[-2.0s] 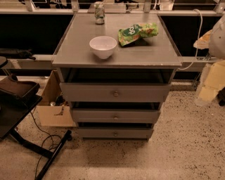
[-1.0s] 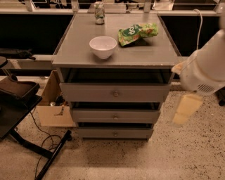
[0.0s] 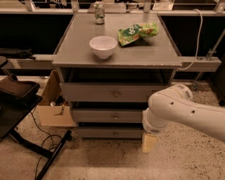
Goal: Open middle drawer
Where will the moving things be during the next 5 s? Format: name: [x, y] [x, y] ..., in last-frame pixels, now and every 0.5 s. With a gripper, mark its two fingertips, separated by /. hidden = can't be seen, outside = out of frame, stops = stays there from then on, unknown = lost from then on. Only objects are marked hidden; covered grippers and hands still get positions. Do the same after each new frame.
gray drawer with round knob: [116, 112] [116, 112] [116, 112] [116, 112] [116, 112] [116, 112] [116, 112] [116, 113] [115, 116] [115, 117] [115, 118]
robot gripper: [146, 153]/[144, 112] [143, 152]/[142, 113] [140, 150]/[140, 112] [136, 144]/[137, 109] [134, 139]/[134, 108] [131, 134]/[131, 105] [130, 130]/[130, 104] [132, 121]/[132, 117] [134, 123]/[134, 120] [134, 125]/[134, 121] [135, 127]/[135, 123]

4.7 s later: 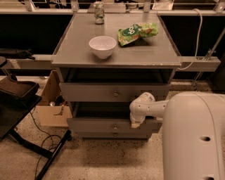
gray drawer with round knob: [115, 118] [115, 119] [115, 120] [115, 120] [115, 120] [115, 120] [115, 120] [115, 122] [115, 126] [115, 127] [115, 128]
robot gripper: [134, 126]/[134, 122] [135, 127]/[135, 124] [136, 129]/[136, 126] [136, 129]/[136, 126] [136, 130]/[136, 126] [136, 140]/[136, 116] [137, 145]/[137, 115] [138, 146]/[137, 122] [139, 143]/[138, 137] [139, 145]/[139, 140] [140, 147]/[140, 143]

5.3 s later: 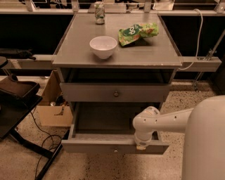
robot gripper: [140, 147]/[140, 143] [141, 147]/[140, 143] [141, 147]/[140, 143] [141, 147]/[140, 143] [141, 147]/[140, 143] [140, 158]/[140, 132] [140, 163]/[140, 127] [139, 158]/[138, 123] [138, 158]/[138, 123] [137, 158]/[138, 134] [137, 149]/[138, 144]

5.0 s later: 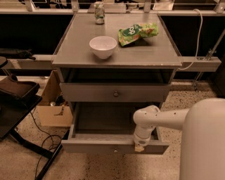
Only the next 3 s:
robot gripper: [137, 149]/[138, 144] [138, 149]/[138, 144] [138, 149]/[138, 143] [138, 148]/[138, 143] [138, 148]/[138, 143] [137, 152]/[137, 139] [133, 163]/[134, 125]

